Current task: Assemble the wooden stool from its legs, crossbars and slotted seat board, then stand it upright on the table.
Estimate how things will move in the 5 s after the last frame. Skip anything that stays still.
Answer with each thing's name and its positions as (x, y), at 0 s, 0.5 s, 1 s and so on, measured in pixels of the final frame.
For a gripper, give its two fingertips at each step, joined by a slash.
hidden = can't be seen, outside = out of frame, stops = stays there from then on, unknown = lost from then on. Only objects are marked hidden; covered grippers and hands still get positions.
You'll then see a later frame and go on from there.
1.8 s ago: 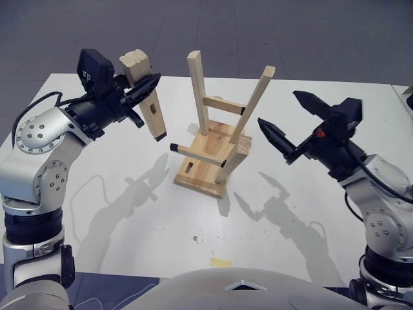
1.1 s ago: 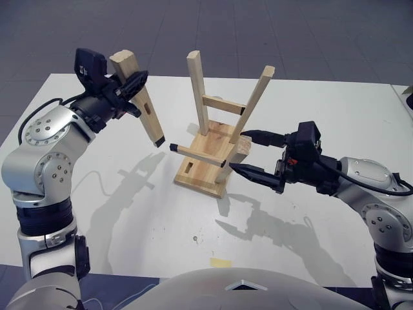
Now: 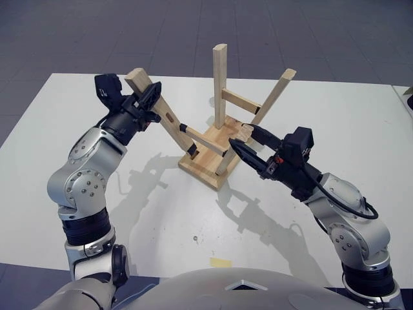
wooden stool leg: (163, 113) (170, 117) (170, 121) (167, 122) (165, 120) (168, 122) (169, 122) (170, 125) (170, 128) stops
wooden stool frame with slotted seat: (229, 127) (228, 125) (225, 126) (220, 124) (217, 123) (219, 124) stops
left gripper: (161, 82)/(143, 85) (172, 88)/(155, 90) (176, 95)/(158, 94) (174, 99)/(156, 97) (171, 97)/(153, 96) (181, 95)/(162, 91) outside outside outside (185, 73)/(152, 68) (136, 15)/(95, 14)
right gripper: (228, 138)/(243, 124) (227, 136)/(241, 121) (225, 137)/(239, 123) (220, 137)/(234, 122) (216, 133)/(232, 118) (214, 124)/(242, 100) (214, 114)/(248, 87) (229, 67)/(267, 51) (246, 11)/(289, 8) (207, 74)/(245, 58) (263, 76)/(298, 74)

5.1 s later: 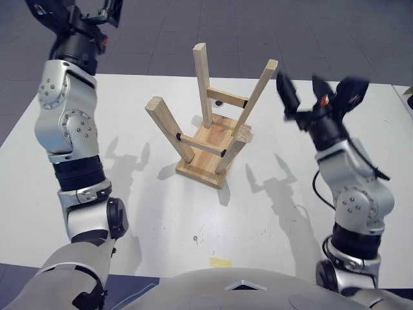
wooden stool leg: (170, 130) (159, 125) (148, 120) (142, 117) (140, 116) (139, 116) (151, 117) (182, 111) hidden hidden (201, 149)
wooden stool frame with slotted seat: (219, 125) (211, 127) (203, 129) (196, 132) (188, 136) (184, 138) (194, 138) (213, 150) (237, 155) (261, 160) (241, 156)
left gripper: (124, 0)/(81, 0) (138, 62)/(101, 54) (152, 123)/(122, 108) (152, 162)/(129, 140) (144, 186)/(127, 159) (143, 201)/(132, 173) (170, 186)/(159, 168) (181, 174)/(172, 164) (181, 165)/(172, 153) (180, 156)/(172, 142) (191, 175)/(180, 148)
right gripper: (279, 72)/(314, 75) (257, 93)/(287, 92) (235, 115)/(260, 108) (226, 135)/(247, 123) (226, 154)/(244, 137) (225, 168)/(240, 148) (218, 166)/(231, 151) (227, 183)/(230, 171) (255, 170)/(261, 165) (283, 158)/(292, 159) (290, 150)/(299, 143)

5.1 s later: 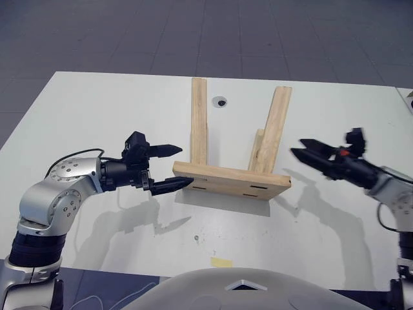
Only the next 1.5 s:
wooden stool frame with slotted seat: (234, 155) (231, 156) (231, 151) (230, 147)
left gripper: (194, 180)/(183, 150) (188, 192)/(179, 160) (186, 181)/(180, 160) (185, 172)/(181, 160)
right gripper: (290, 149)/(299, 139) (285, 200)/(291, 170) (276, 187)/(283, 168) (269, 178)/(276, 167)

